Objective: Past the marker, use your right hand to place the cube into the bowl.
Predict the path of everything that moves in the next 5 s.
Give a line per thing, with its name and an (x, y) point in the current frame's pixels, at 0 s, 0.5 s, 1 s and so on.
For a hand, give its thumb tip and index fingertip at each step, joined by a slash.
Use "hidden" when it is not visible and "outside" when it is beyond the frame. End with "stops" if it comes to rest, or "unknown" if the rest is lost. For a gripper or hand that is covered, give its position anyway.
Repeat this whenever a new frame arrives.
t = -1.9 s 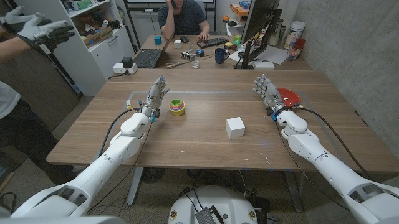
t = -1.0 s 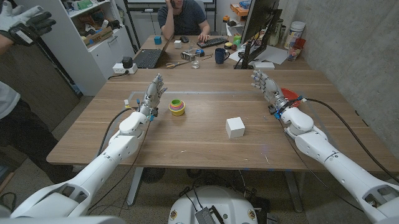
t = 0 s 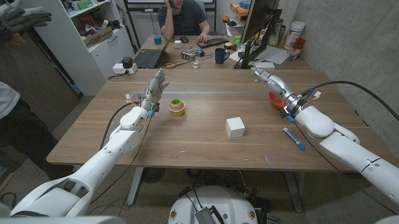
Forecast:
right robot hand: (255, 81)/(251, 68) (250, 80)/(250, 71) (243, 89)/(245, 73) (235, 100)/(239, 76) (231, 108)/(233, 83) (230, 114)/(229, 90) (228, 121)/(225, 94) (226, 126)/(221, 99) (225, 128)/(220, 103) (225, 130)/(219, 107) (225, 133)/(218, 112)
gloved human hand on the right: (24, 11)/(51, 14) (16, 12)/(51, 14) (10, 14)/(51, 14) (9, 16)/(50, 15) (12, 22)/(50, 16) (16, 32)/(49, 17) (19, 35)/(49, 18) (21, 38)/(49, 18) (26, 41)/(49, 18) (29, 43)/(50, 18) (31, 47)/(40, 39)

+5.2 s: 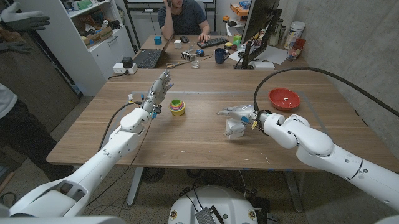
white cube: (235, 128) (234, 129) (235, 131) (235, 131) (235, 131) (236, 129) (236, 125) (235, 120) (234, 115) (231, 110) (230, 105)
right robot hand: (225, 134)/(217, 113) (226, 136)/(216, 118) (227, 137)/(219, 125) (227, 136)/(222, 128) (227, 135)/(223, 128) (227, 134)/(224, 126) (227, 130)/(224, 122) (227, 125)/(223, 117) (225, 120)/(221, 112) (222, 115)/(219, 107) (220, 109)/(219, 102)
gloved human hand on the right: (31, 49)/(32, 53) (27, 48)/(32, 54) (14, 60)/(30, 59) (10, 63)/(28, 61) (12, 60)/(25, 61) (12, 58)/(24, 59) (12, 54)/(23, 54) (11, 49)/(23, 50) (12, 44)/(24, 45) (13, 42)/(25, 41) (17, 38)/(31, 37)

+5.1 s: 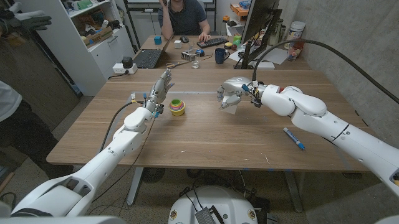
white cube: (229, 104) (230, 98) (234, 92) (238, 86) (241, 84) (247, 82) (254, 80) (261, 79) (271, 80) (278, 81) (284, 83)
right robot hand: (220, 108)/(219, 101) (220, 103)/(220, 95) (224, 96)/(225, 88) (228, 89)/(229, 81) (231, 86)/(233, 78) (237, 83)/(240, 75) (245, 81)/(248, 71) (252, 79)/(256, 71) (261, 78)/(265, 70) (268, 79)/(273, 70) (273, 81)/(279, 72)
gloved human hand on the right: (17, 37)/(32, 36) (22, 34)/(37, 33) (26, 32)/(41, 30) (30, 30)/(44, 27) (34, 29)/(47, 27) (40, 29)/(54, 28) (45, 28)/(60, 31) (49, 27)/(64, 33) (51, 28)/(66, 35) (55, 31)/(69, 39) (58, 35)/(72, 43)
bare human hand on the right: (199, 39)/(201, 41) (199, 39)/(201, 41) (199, 39)/(201, 41) (199, 39)/(201, 41) (199, 38)/(201, 40) (196, 29)/(198, 30) (185, 3)/(186, 0) (184, 4)/(185, 0) (181, 4)/(180, 1) stops

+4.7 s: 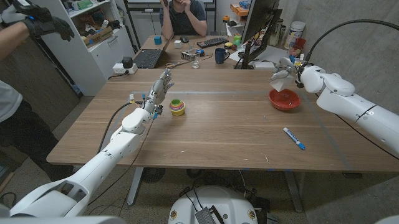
white cube: (281, 82) (286, 84) (288, 88) (288, 91) (287, 93) (287, 95) (286, 96) (286, 96) (285, 97) (282, 99) (281, 100)
right robot hand: (270, 80)/(275, 71) (275, 82)/(280, 74) (277, 85)/(282, 77) (276, 89)/(281, 81) (275, 91)/(281, 83) (274, 93)/(280, 84) (274, 95)/(279, 85) (274, 95)/(278, 85) (273, 94)/(276, 83) (270, 93)/(273, 81) (269, 91)/(272, 79)
gloved human hand on the right: (56, 32)/(70, 40) (59, 37)/(73, 45) (63, 42)/(76, 50) (64, 44)/(77, 53) (67, 47)/(79, 54) (70, 51)/(81, 54) (73, 54)/(84, 55) (75, 54)/(86, 53) (76, 54)/(88, 50) (78, 53)/(89, 47) (79, 49)/(88, 43)

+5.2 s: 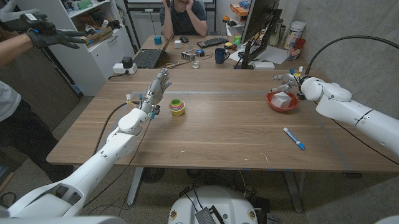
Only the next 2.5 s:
right robot hand: (269, 90)/(272, 78) (268, 86)/(271, 75) (267, 83)/(271, 72) (268, 80)/(271, 69) (268, 77)/(272, 66) (268, 75)/(272, 63)
gloved human hand on the right: (79, 48)/(87, 41) (76, 42)/(83, 35) (74, 39)/(80, 32) (70, 35)/(76, 29) (66, 31)/(73, 25) (64, 28)/(70, 22)
bare human hand on the right: (186, 3)/(186, 0) (187, 3)/(188, 0) (187, 3)/(188, 0) (191, 16)/(193, 15) (195, 29)/(198, 30) (198, 39)/(201, 42)

